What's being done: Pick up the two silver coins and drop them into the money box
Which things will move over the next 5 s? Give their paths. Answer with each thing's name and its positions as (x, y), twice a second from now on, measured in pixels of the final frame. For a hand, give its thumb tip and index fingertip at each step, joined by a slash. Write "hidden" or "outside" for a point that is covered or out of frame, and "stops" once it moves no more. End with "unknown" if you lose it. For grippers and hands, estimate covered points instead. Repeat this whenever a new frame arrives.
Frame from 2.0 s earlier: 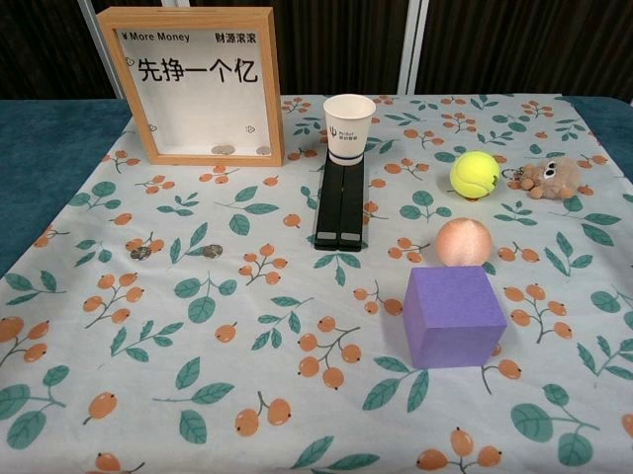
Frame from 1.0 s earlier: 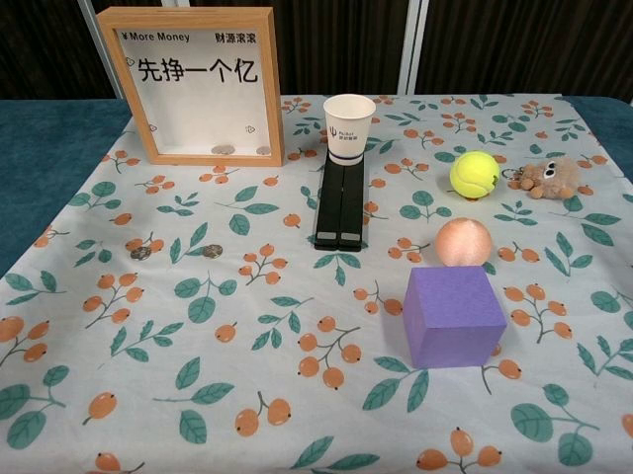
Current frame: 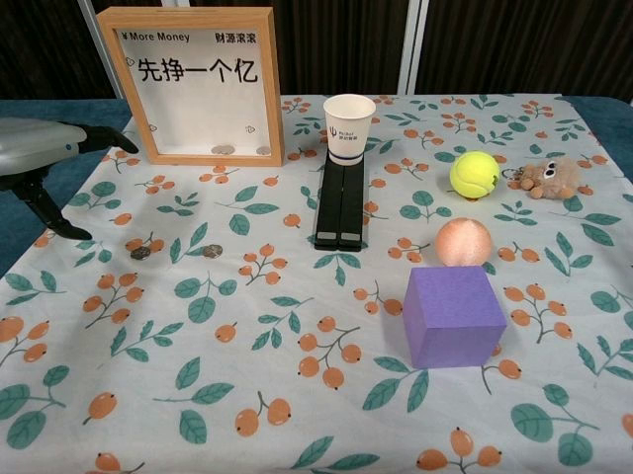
silver coin: (140, 253) (140, 253) (140, 253) (140, 253) (140, 253) (139, 253) (139, 252) (140, 253) (144, 242) (144, 236) (125, 192)
five-fingered robot hand: (92, 237)/(137, 152) (112, 244)/(156, 162) (139, 251)/(179, 176) (139, 254)/(178, 179) (139, 256)/(179, 183) (139, 259)/(179, 191) (144, 260)/(178, 200) (146, 260)/(159, 234) (149, 250)/(154, 241) (148, 242)/(150, 236) (130, 197)/(132, 193)

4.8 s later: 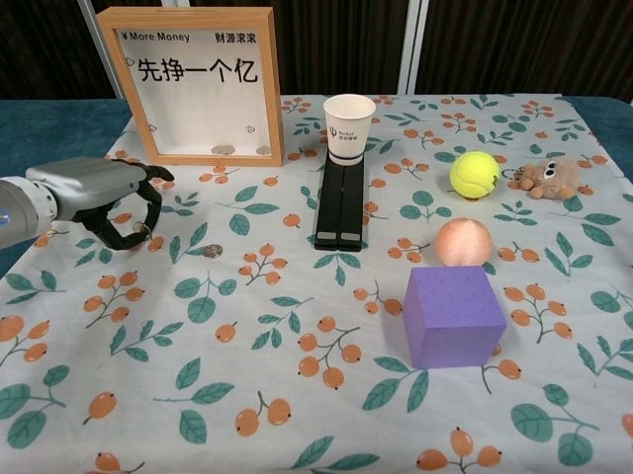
silver coin: (142, 230) (100, 135) hidden hidden hidden hidden (194, 1) (198, 3) (200, 6) (201, 8) (212, 77)
five-fingered robot hand: (146, 235)/(147, 231) (106, 141)/(108, 136) outside outside outside outside (192, 2)/(199, 0) (198, 4)/(204, 0) (201, 8)/(208, 2) stops

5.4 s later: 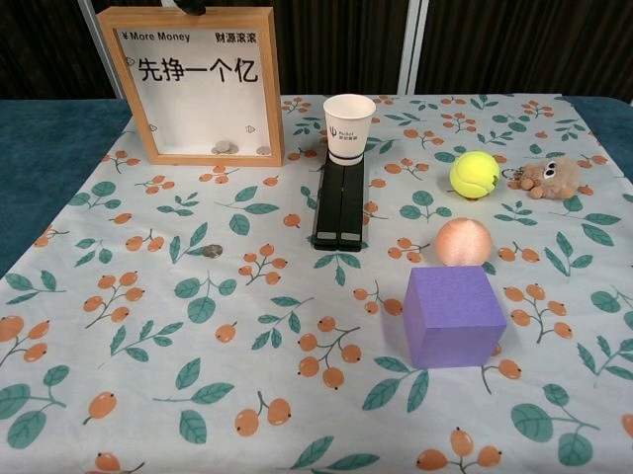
five-fingered robot hand: (203, 11)/(211, 0) outside (207, 113)/(234, 76) (242, 208)/(270, 176) (236, 246)/(265, 214) (211, 257)/(238, 225) (209, 257)/(235, 225) (212, 256)/(236, 226) (214, 256)/(233, 229) stops

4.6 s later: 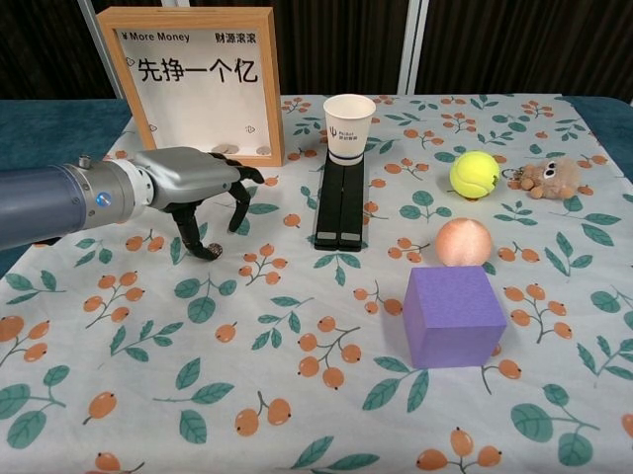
silver coin: (213, 251) (213, 251) (213, 251) (214, 251) (215, 251) (215, 249) (214, 247) (208, 243) (210, 239) (218, 175) hidden
five-fingered robot hand: (216, 257)/(230, 231) (216, 257)/(231, 231) (216, 258)/(232, 232) (217, 259)/(230, 236) (217, 258)/(225, 239) (218, 256)/(222, 242) (217, 253)/(219, 242) (212, 248)/(211, 242) (214, 243)/(213, 237) (224, 182)/(224, 175) outside

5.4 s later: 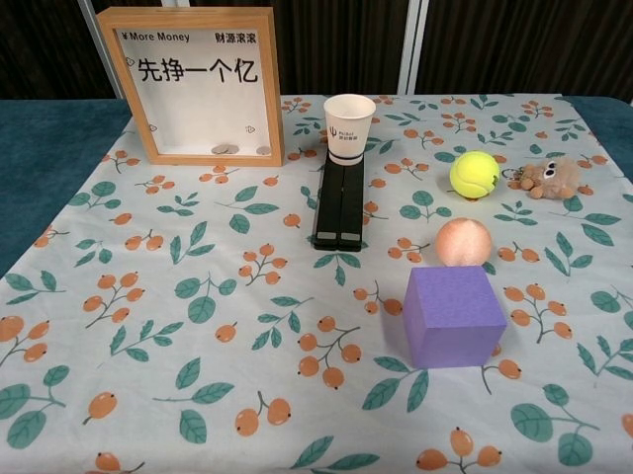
silver coin: hidden hidden hidden (188, 5) (190, 5) (191, 5) (193, 5) (197, 4) (201, 4) stops
five-fingered robot hand: outside outside (185, 3)/(192, 0) (189, 8)/(194, 1) (191, 9)/(196, 1) (193, 9)/(198, 1) (194, 10)/(199, 1) (197, 10)/(202, 2) (201, 10)/(206, 2) stops

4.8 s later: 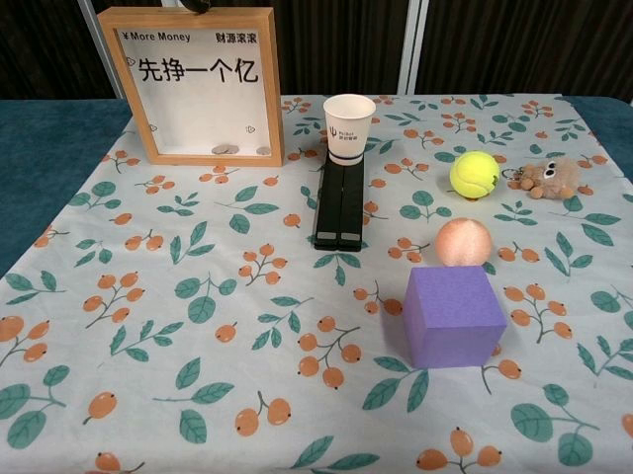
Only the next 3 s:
silver coin: (204, 5) (204, 7) (179, 110) (174, 147) stops

